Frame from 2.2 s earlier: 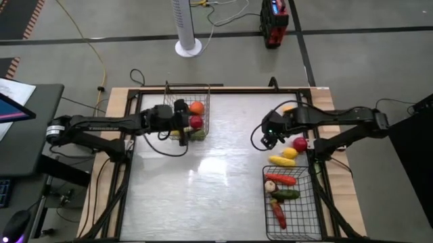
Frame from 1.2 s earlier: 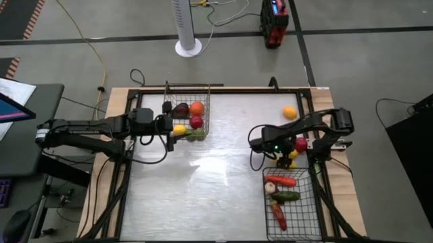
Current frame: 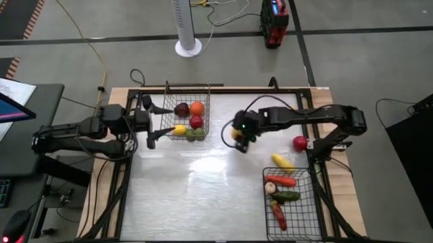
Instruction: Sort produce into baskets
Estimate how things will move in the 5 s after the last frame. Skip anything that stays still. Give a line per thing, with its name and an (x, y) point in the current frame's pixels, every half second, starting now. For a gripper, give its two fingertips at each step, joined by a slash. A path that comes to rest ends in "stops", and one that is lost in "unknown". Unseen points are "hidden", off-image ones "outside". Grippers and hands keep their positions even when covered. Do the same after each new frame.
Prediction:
yellow lemon: (237, 134) (194, 117) (192, 129) stops
red pomegranate: (300, 144) (300, 144) (300, 144) (300, 144) (300, 144) (300, 144) (300, 144) (299, 145) (298, 146) (298, 146) (265, 145)
robot's left gripper: (173, 112)/(175, 127) (169, 114)/(170, 129) (166, 115)/(166, 130) stops
robot's right gripper: (237, 140)/(241, 132) (193, 121)/(196, 112) (204, 122)/(208, 110) (258, 113)/(267, 103) (268, 120)/(279, 112) (289, 138)/(301, 130) (291, 146)/(302, 138) (293, 147)/(304, 139) (292, 152)/(300, 140) (295, 152)/(301, 141) (268, 150)/(275, 140)

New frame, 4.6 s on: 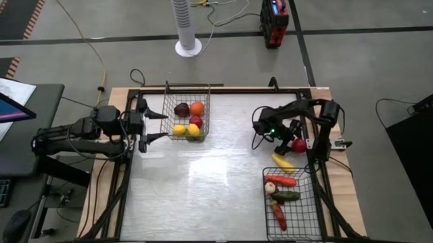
red pomegranate: (298, 146) (256, 144) (227, 134) (197, 124) stops
yellow corn cob: (283, 163) (283, 163) (283, 163) (283, 163) (283, 163) (283, 163) (283, 163) (283, 163) (283, 163) (276, 155) (270, 156)
robot's left gripper: (168, 118)/(168, 133) (163, 115)/(164, 130) (155, 115)/(154, 131) stops
robot's right gripper: (296, 151)/(302, 140) (254, 149)/(261, 139) (197, 124)/(203, 111) (194, 121)/(201, 109) (246, 112)/(258, 101) (268, 115)/(280, 106) (274, 146)/(284, 135) (274, 159)/(282, 150) (275, 163)/(280, 155) (271, 154)/(274, 150) (258, 141)/(261, 136)

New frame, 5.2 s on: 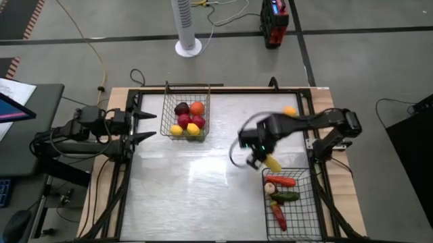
yellow corn cob: (270, 161) (286, 186) stops
yellow-orange fruit: (290, 113) (290, 113) (290, 113) (290, 113) hidden hidden hidden (287, 122) (286, 119) (275, 130) (237, 134)
robot's right gripper: (259, 156)/(263, 150) (278, 180)/(284, 172) (269, 149)/(278, 141) (271, 128)/(280, 124) (276, 121)/(289, 116) (278, 115)/(292, 111) (279, 113)/(292, 109) (276, 117)/(289, 113) (278, 122)/(290, 118) (266, 131)/(274, 127) (231, 138)/(236, 132)

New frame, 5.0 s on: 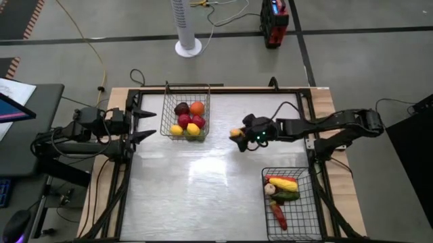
yellow-orange fruit: (237, 134) (207, 127) (186, 125) (181, 130) stops
robot's left gripper: (157, 115)/(157, 130) (157, 114)/(157, 129) (157, 115)/(157, 130) (156, 114)/(157, 129) (156, 115)/(157, 130) (156, 112)/(158, 127) (156, 112)/(158, 126) (160, 113)/(162, 127) (164, 121)/(166, 133) (164, 121)/(167, 132) (164, 124)/(166, 136)
robot's right gripper: (231, 138)/(236, 132) (199, 129)/(204, 121) (181, 119)/(189, 106) (191, 118)/(200, 106) (213, 125)/(223, 113) (244, 121)/(253, 113) (259, 123)/(266, 116) (262, 130)/(267, 121) (262, 134)/(267, 123) (264, 140)/(265, 127) (272, 140)/(273, 127)

